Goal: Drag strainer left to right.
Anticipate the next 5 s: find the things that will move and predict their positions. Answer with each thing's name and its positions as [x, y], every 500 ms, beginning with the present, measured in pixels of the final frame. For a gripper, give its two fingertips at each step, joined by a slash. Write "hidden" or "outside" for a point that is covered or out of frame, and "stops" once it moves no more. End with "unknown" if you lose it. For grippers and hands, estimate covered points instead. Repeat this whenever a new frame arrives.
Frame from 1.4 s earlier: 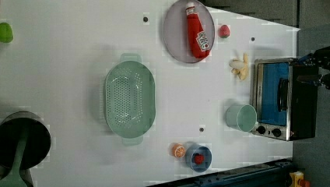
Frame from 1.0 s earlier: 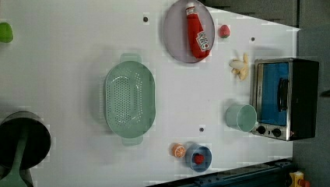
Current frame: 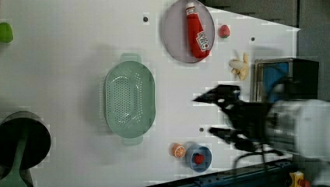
green oval strainer: [130, 99] [130, 99] [130, 99] [131, 99] [134, 98] [148, 96] [169, 96] [189, 93] [203, 100] [212, 97] [218, 97]
black robot gripper: [192, 100]/[208, 130] [147, 96]/[156, 126] [131, 100]/[137, 127] [134, 94]/[138, 119] [138, 89]/[140, 113] [151, 87]/[153, 111] [173, 86]/[175, 110] [191, 84]/[193, 106] [201, 91]/[205, 112] [214, 86]/[217, 106] [221, 85]/[225, 105]

